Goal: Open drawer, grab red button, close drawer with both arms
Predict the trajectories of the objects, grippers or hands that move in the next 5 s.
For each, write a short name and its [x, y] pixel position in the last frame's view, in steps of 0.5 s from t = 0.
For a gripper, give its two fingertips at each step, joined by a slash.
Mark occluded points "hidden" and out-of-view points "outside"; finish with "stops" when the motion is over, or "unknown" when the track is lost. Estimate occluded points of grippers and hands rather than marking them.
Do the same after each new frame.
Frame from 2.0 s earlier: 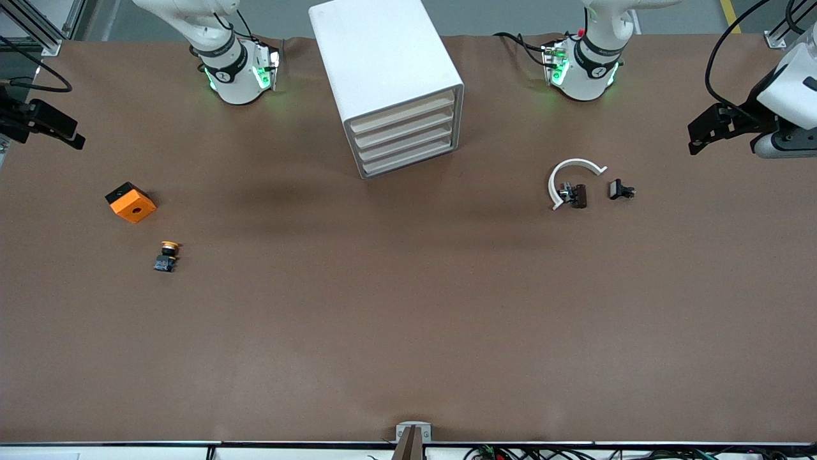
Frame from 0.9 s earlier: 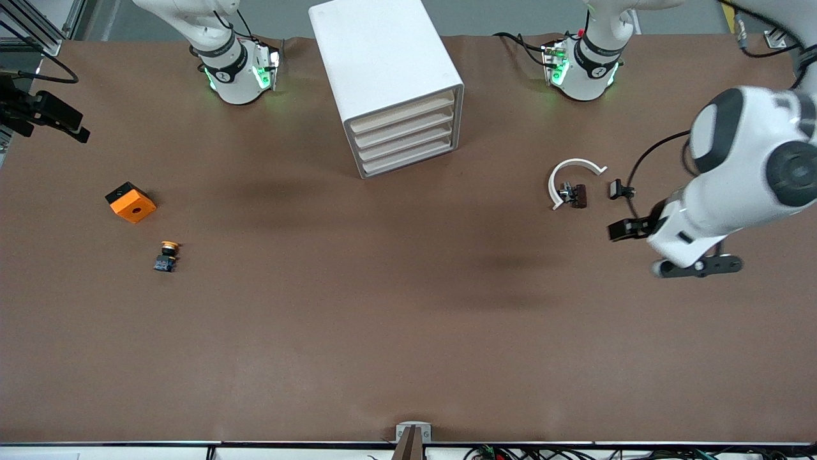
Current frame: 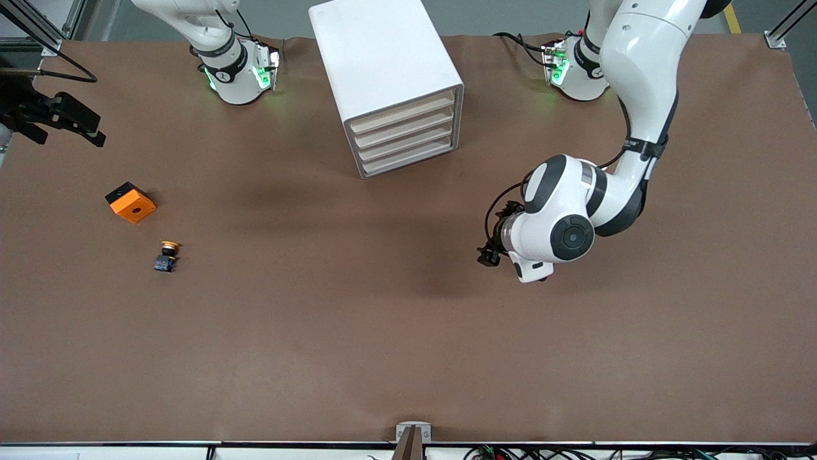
white cabinet drawer: [392, 97] [392, 97] [392, 97] [392, 97] [392, 97] [392, 97] [397, 110] [411, 139] [416, 154] stops
red push button: hidden hidden hidden hidden hidden hidden [396, 128] [411, 153] [415, 169] stops
robot's left gripper: [479, 249]/[495, 216] [452, 238]/[449, 203] [418, 205]/[412, 177] [409, 165]/[405, 140] [405, 140]/[403, 125] [402, 131]/[402, 127] [407, 141]/[407, 137] [426, 177]/[426, 173] [442, 204]/[442, 191] [469, 236]/[471, 206] [531, 259]/[534, 223]
robot's right gripper: [49, 140]/[102, 143] [80, 153]/[132, 157] [105, 160]/[155, 164] [127, 154]/[178, 158] [128, 153]/[178, 156] [133, 151]/[183, 154] [160, 143]/[209, 150] [234, 126]/[279, 142] [319, 125]/[355, 149] [361, 148]/[389, 176] [379, 159]/[405, 186]

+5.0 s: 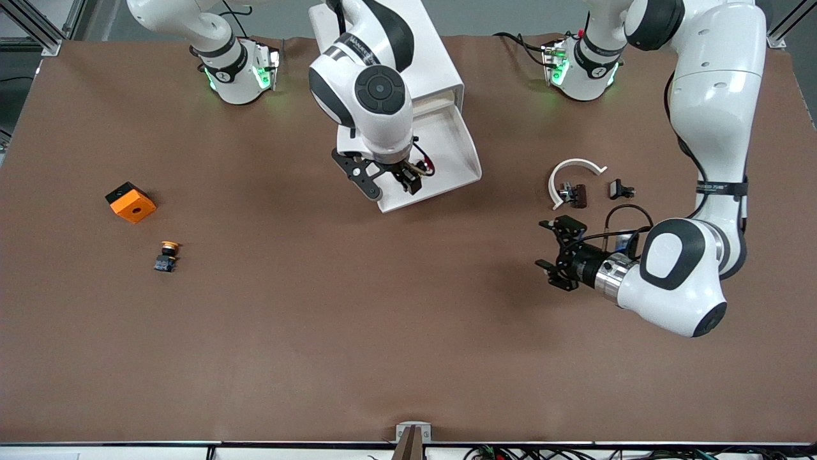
white cabinet drawer: [416, 155] [416, 155] [416, 155] [416, 155] [416, 155] [416, 155] [416, 155] [415, 151] [405, 128] [395, 105] [392, 97]
red push button: [415, 170] [415, 170] [415, 170] [415, 170] [405, 170] [357, 172] [308, 174] [253, 195] [217, 221] [194, 240] [190, 253]
robot's left gripper: [537, 259]/[540, 224] [603, 267]/[611, 229] [627, 275]/[649, 240] [640, 270]/[674, 243] [600, 249]/[640, 234] [536, 223]/[575, 216] [483, 216]/[518, 210] [451, 200]/[484, 192] [430, 172]/[463, 164] [416, 147]/[448, 141] [412, 141]/[444, 136]
robot's right gripper: [380, 159]/[406, 186] [394, 153]/[420, 178] [399, 159]/[424, 182] [401, 169]/[415, 183] [403, 171]/[414, 182] [394, 170]/[405, 182] [316, 169]/[334, 178] [232, 210]/[250, 213] [196, 239]/[213, 241] [184, 253]/[201, 253] [177, 266]/[193, 265]

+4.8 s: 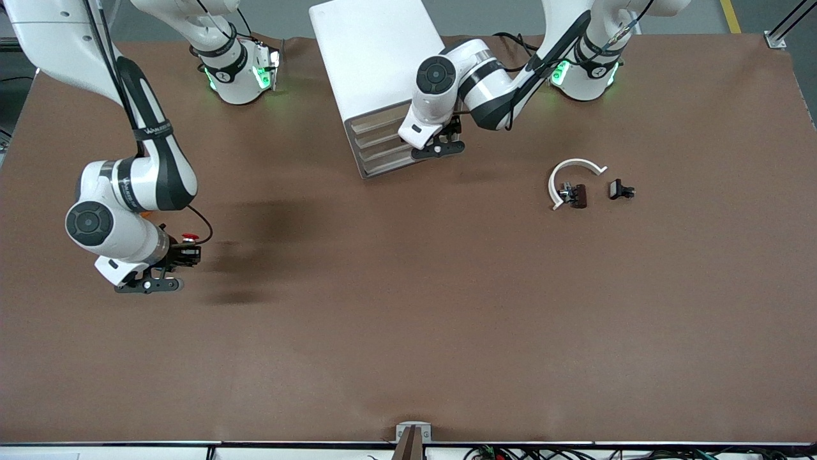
robot's left gripper: [412, 141]/[444, 136] [417, 153]/[449, 146] [472, 212]/[505, 196] [571, 254]/[606, 236] [653, 228]/[699, 213] [683, 175]/[739, 165] [685, 129]/[741, 123] [677, 131]/[732, 127] stops
robot's right gripper: [177, 261]/[193, 260] [181, 269]/[196, 269] [180, 270]/[195, 270] [180, 270]/[195, 270] [169, 267]/[203, 266] [148, 241]/[185, 241] [118, 206]/[160, 207] [94, 170]/[140, 173] [45, 144]/[98, 148] [26, 137]/[81, 141] [27, 138]/[82, 142]

